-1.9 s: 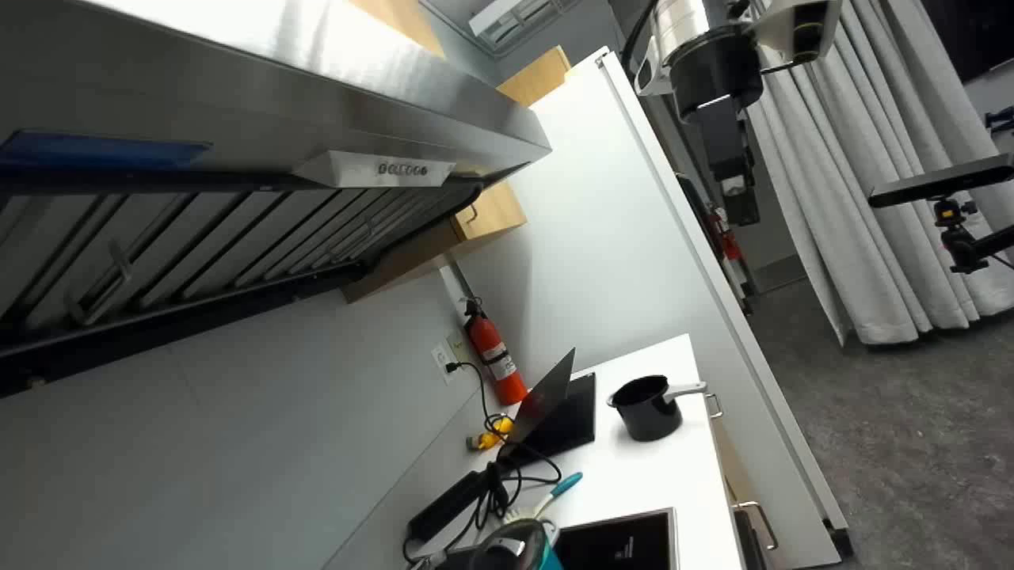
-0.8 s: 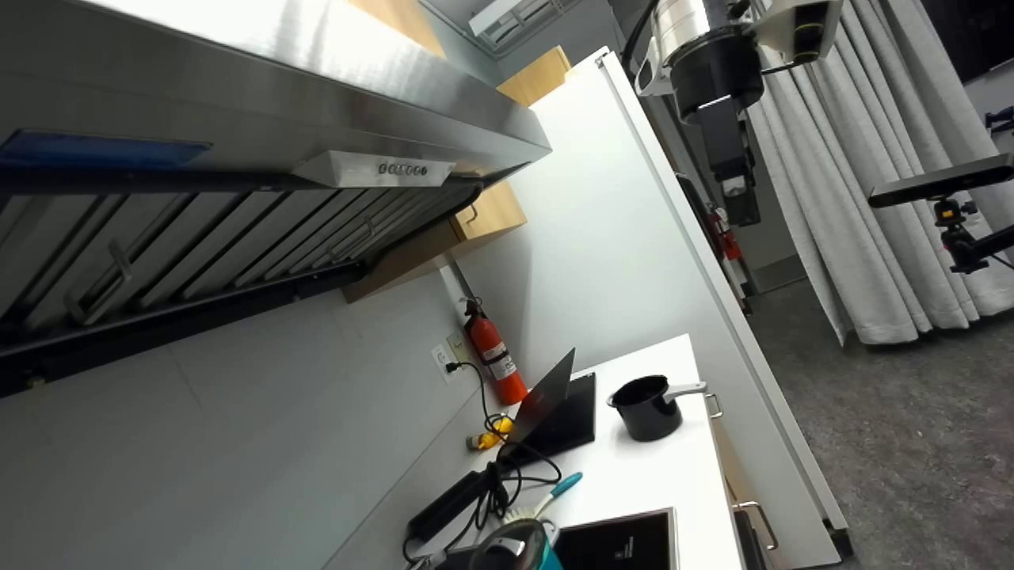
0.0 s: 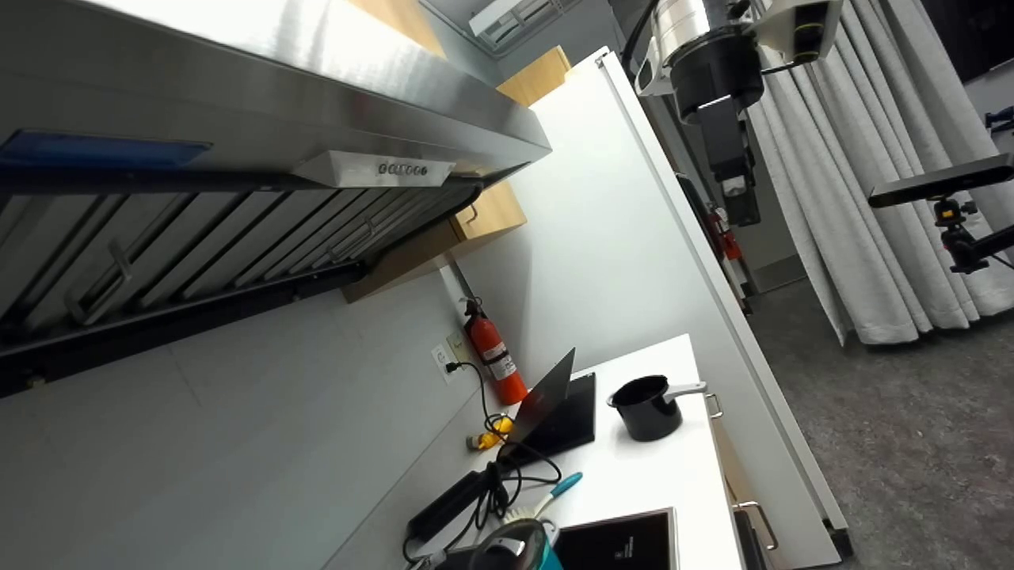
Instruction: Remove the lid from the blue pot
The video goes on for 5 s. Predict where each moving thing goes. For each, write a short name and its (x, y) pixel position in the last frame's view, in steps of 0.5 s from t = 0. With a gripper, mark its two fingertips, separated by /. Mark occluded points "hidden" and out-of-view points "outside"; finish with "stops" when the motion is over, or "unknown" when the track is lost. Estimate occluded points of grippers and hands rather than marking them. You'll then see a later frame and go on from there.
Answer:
gripper: (750, 223)/(744, 223) (750, 223)/(744, 223) (750, 223)/(744, 223) (750, 223)/(744, 223) (750, 223)/(744, 223) (750, 223)/(744, 223) (750, 223)/(744, 223) (763, 232)/(758, 233) (808, 264)/(808, 271) (805, 318)/(816, 336) (777, 372)/(793, 398)

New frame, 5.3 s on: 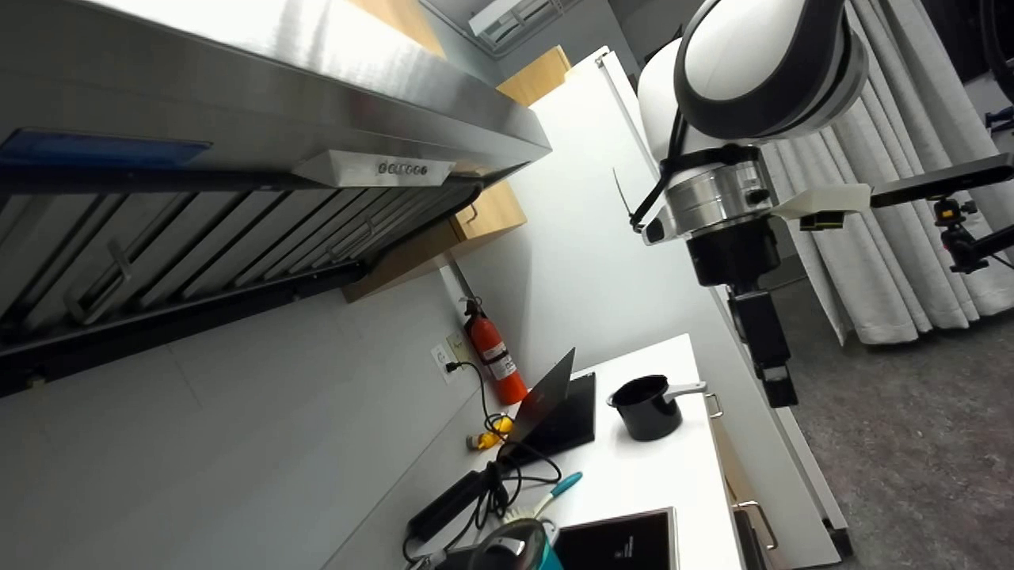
gripper: (770, 376)/(785, 403) (769, 376)/(784, 403) (769, 376)/(784, 403) (769, 376)/(784, 403) (754, 382)/(772, 411) (701, 416)/(719, 453) (635, 456)/(648, 502) (586, 466)/(600, 518) stops

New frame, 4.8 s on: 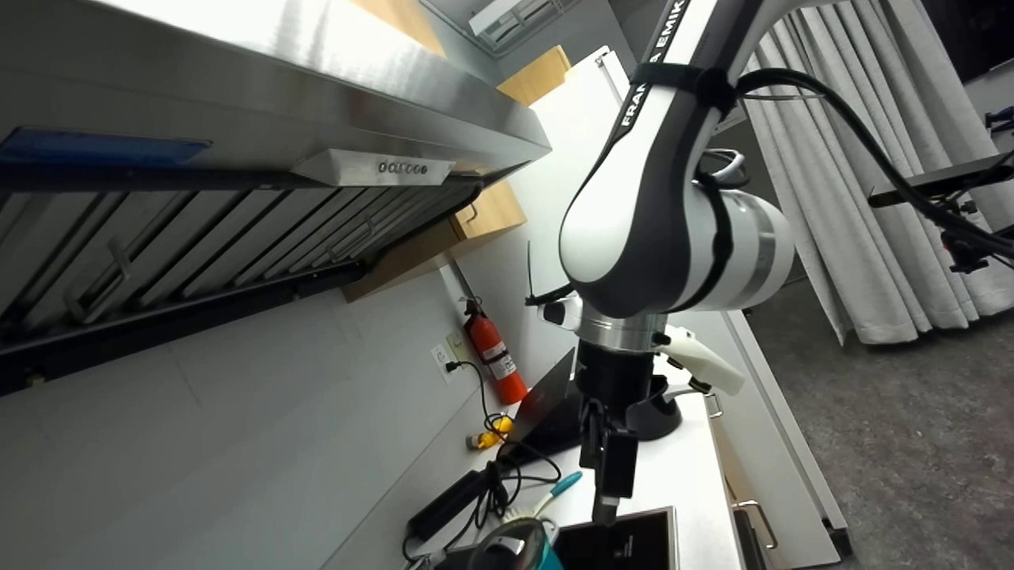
gripper: (590, 470)/(604, 521) (559, 467)/(568, 520) (539, 479)/(539, 537) (511, 487)/(504, 547) (518, 496)/(510, 557) (521, 526)/(516, 568) (515, 544)/(514, 549) (491, 532)/(491, 532) (488, 534)/(488, 535) outside outside

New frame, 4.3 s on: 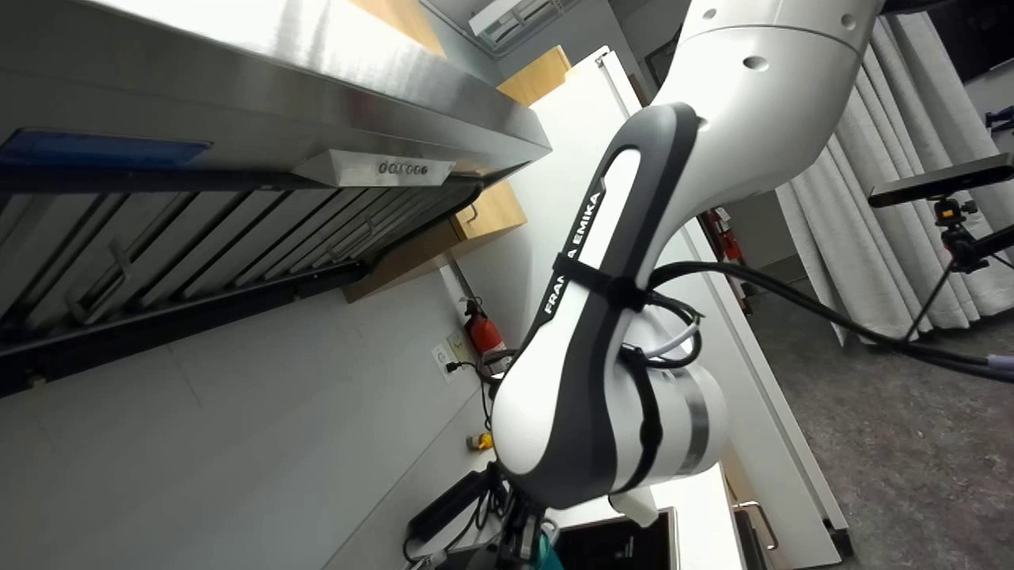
glass pot lid with knob: (502, 553) (502, 553) (502, 553) (502, 553) (502, 553) (504, 553) (505, 553) (505, 553) (514, 549) (528, 544) (544, 540)
gripper: (502, 563)/(502, 563) outside outside outside outside outside outside outside outside (532, 567)/(532, 568) (538, 564)/(538, 564)

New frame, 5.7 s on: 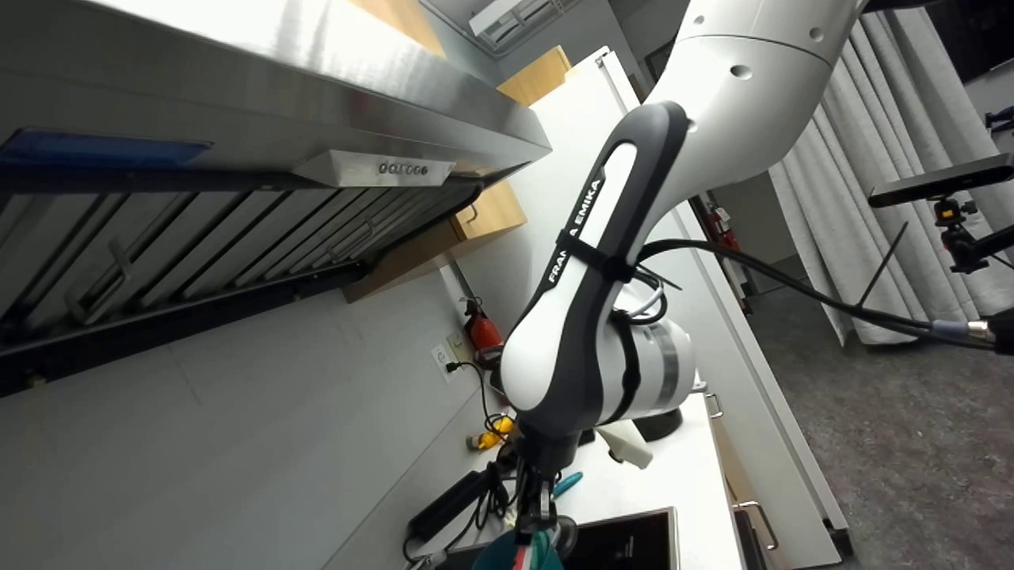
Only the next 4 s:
gripper: (523, 541)/(523, 541) (490, 512)/(490, 513) (540, 481)/(541, 482) (628, 472)/(629, 472) (672, 447)/(680, 466) (655, 399)/(683, 460) (647, 375)/(676, 452) stops

